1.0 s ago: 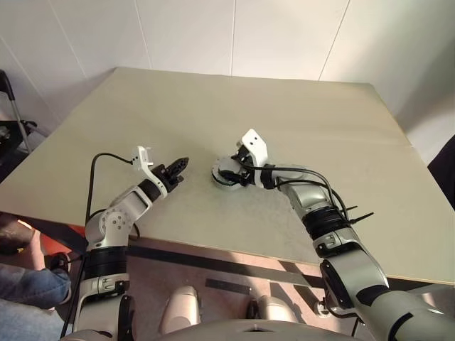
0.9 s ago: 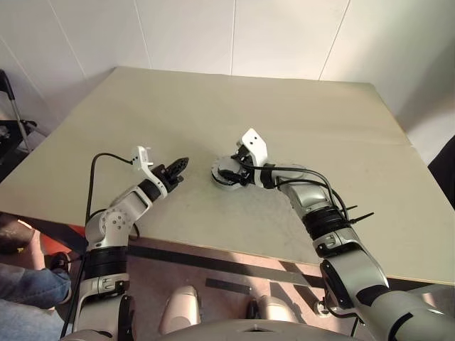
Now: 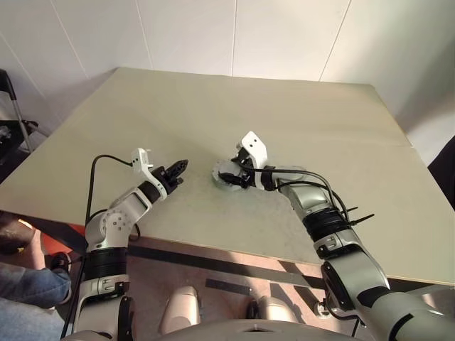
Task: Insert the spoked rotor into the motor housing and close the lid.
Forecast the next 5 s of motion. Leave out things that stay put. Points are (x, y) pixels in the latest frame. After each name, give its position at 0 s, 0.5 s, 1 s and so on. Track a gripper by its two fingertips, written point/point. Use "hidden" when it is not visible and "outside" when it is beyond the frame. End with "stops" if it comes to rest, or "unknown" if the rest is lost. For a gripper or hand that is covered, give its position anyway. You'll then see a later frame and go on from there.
round gray lid: (228, 173) (229, 173) (231, 173) (231, 173) (232, 173) (233, 174) (230, 174) (227, 175) (222, 175) (220, 172) (216, 162)
round gray motor housing: (228, 177) (229, 177) (231, 178) (231, 178) (232, 178) (233, 178) (230, 178) (226, 179) (221, 178) (219, 177) (216, 166)
left gripper: (188, 160)/(183, 180) (206, 162)/(201, 178) (221, 168)/(216, 180) (220, 167)/(215, 180) (222, 167)/(216, 180) (222, 167)/(217, 180) (220, 166)/(215, 179) (216, 164)/(212, 178) (214, 162)/(210, 178) (212, 160)/(207, 176) (208, 151)/(205, 168)
right gripper: (218, 174)/(231, 159) (219, 175)/(232, 160) (220, 177)/(233, 160) (221, 180)/(236, 161) (234, 165)/(250, 159) (242, 164)/(257, 175) (232, 168)/(248, 182) (223, 166)/(240, 181) (216, 172)/(232, 184) (215, 171)/(229, 182) (212, 160)/(226, 172)

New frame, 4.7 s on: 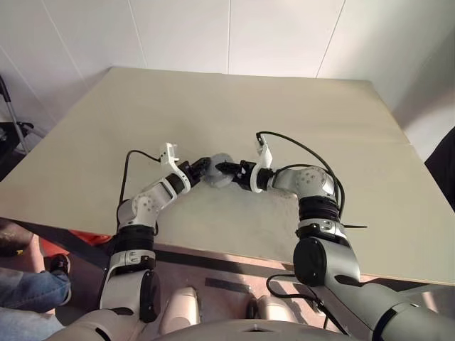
round gray lid: (219, 168) (214, 158) (210, 148) (206, 139) (191, 144) (177, 150) (160, 156) (160, 157) (160, 158) (160, 158) hidden
round gray motor housing: (218, 172) (214, 162) (210, 152) (206, 143) (191, 148) (177, 153) (160, 159) (160, 160) (160, 161) (160, 161) hidden
left gripper: (210, 158)/(207, 173) (207, 147)/(204, 164) (203, 135)/(202, 155) (200, 128)/(200, 146) (186, 133)/(186, 152) (172, 138)/(171, 158) (154, 139)/(154, 163) (171, 152)/(184, 168) (181, 156)/(202, 168) (181, 148)/(202, 160) (180, 147)/(201, 159)
right gripper: (215, 166)/(228, 178) (211, 156)/(224, 168) (207, 145)/(221, 159) (203, 136)/(218, 151) (210, 136)/(225, 149) (218, 135)/(232, 147) (223, 136)/(237, 147) (261, 151)/(277, 146) (282, 160)/(299, 145) stops

